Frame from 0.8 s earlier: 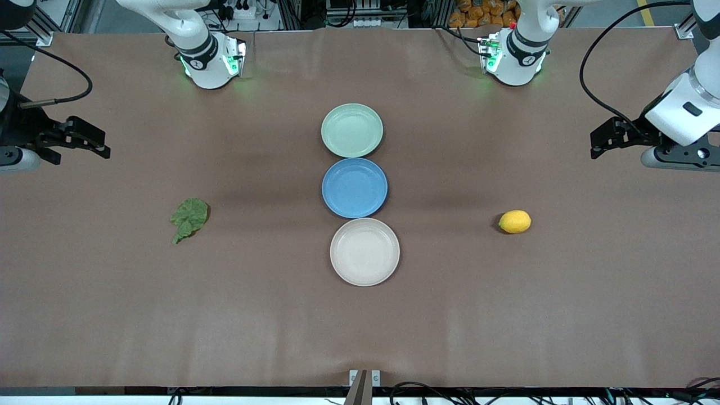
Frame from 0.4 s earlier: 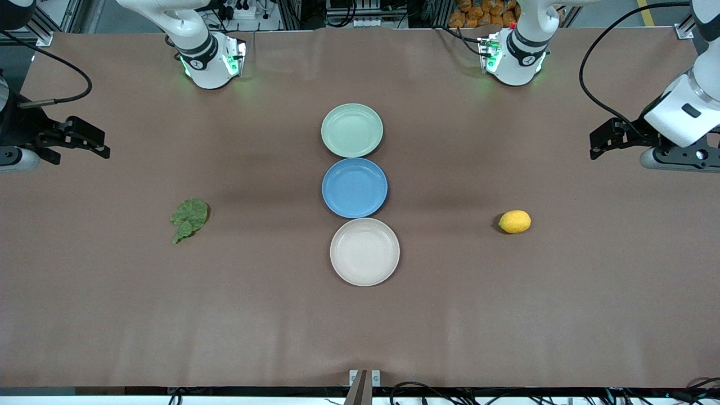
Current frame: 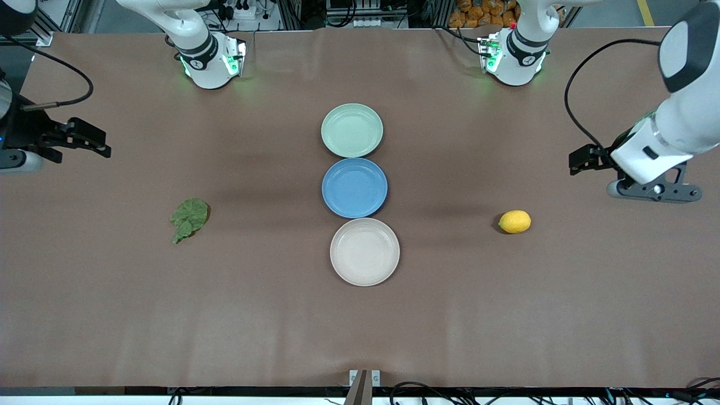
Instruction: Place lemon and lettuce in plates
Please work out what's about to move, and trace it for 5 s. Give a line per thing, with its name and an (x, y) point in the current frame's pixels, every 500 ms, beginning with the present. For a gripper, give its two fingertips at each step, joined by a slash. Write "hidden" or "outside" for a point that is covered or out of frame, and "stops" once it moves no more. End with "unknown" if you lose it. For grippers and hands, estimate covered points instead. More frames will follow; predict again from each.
green lettuce leaf: (189, 219) (189, 219) (189, 219) (189, 219) (189, 219) (189, 219) (194, 218) (199, 216) (212, 212) (269, 185) (323, 152)
yellow lemon: (515, 222) (515, 222) (515, 222) (515, 222) (515, 222) (514, 222) (514, 228) (514, 235) (510, 243) (467, 242) (412, 237)
robot's left gripper: (571, 178)/(615, 182) (551, 205)/(590, 209) (529, 216)/(563, 220) (509, 218)/(540, 223) (503, 221)/(533, 226) (500, 221)/(529, 226) (499, 224)/(527, 228) (502, 228)/(528, 231) (496, 245)/(525, 246) (461, 247)/(489, 245) (393, 238)/(420, 231)
robot's right gripper: (64, 159)/(109, 154) (120, 192)/(156, 189) (158, 217)/(189, 215) (167, 221)/(196, 219) (164, 221)/(193, 220) (172, 222)/(197, 220) (186, 224)/(192, 223) (194, 228)/(195, 228) (208, 218)/(209, 218) (265, 195)/(266, 195) (322, 157)/(323, 157)

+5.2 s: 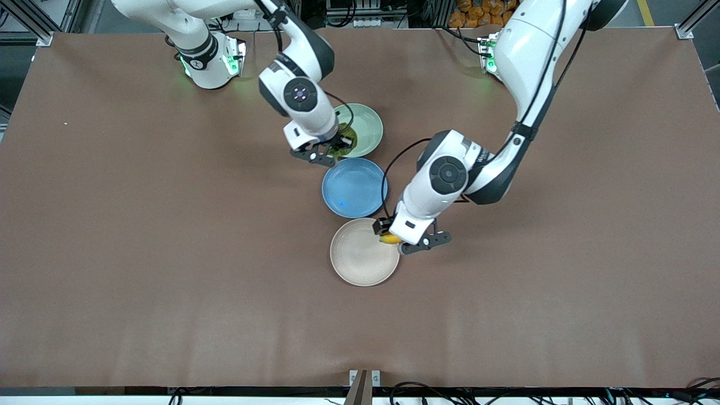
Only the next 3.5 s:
green lettuce leaf: (340, 139) (353, 123) stops
yellow lemon: (390, 234) (376, 238) (374, 248) stops
robot's left gripper: (377, 236)/(404, 229) (358, 241)/(383, 234) (359, 247)/(386, 239) (375, 259)/(405, 251) (439, 261)/(473, 255) (475, 253)/(511, 249) (539, 222)/(580, 222) (589, 194)/(636, 192)
robot's right gripper: (337, 146)/(338, 146) (353, 124)/(354, 124) (342, 122)/(360, 125) (313, 126)/(342, 132) (257, 130)/(293, 134) (197, 142)/(237, 143) (108, 151)/(153, 150) (55, 156)/(102, 153)

